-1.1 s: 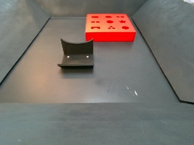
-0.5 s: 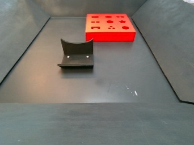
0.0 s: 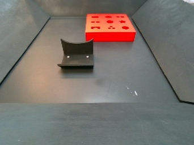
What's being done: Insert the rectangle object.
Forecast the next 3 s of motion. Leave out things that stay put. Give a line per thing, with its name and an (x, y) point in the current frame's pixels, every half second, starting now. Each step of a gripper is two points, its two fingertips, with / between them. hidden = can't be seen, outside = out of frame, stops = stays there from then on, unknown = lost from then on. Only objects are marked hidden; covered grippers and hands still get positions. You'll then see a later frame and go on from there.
purple rectangular peg: hidden (93, 1) (94, 4) (95, 7) (95, 10) (95, 12) (95, 12)
robot gripper: outside outside outside (90, 4)/(99, 4) (91, 7)/(99, 6) (91, 10)/(99, 9) (91, 11)/(99, 9)

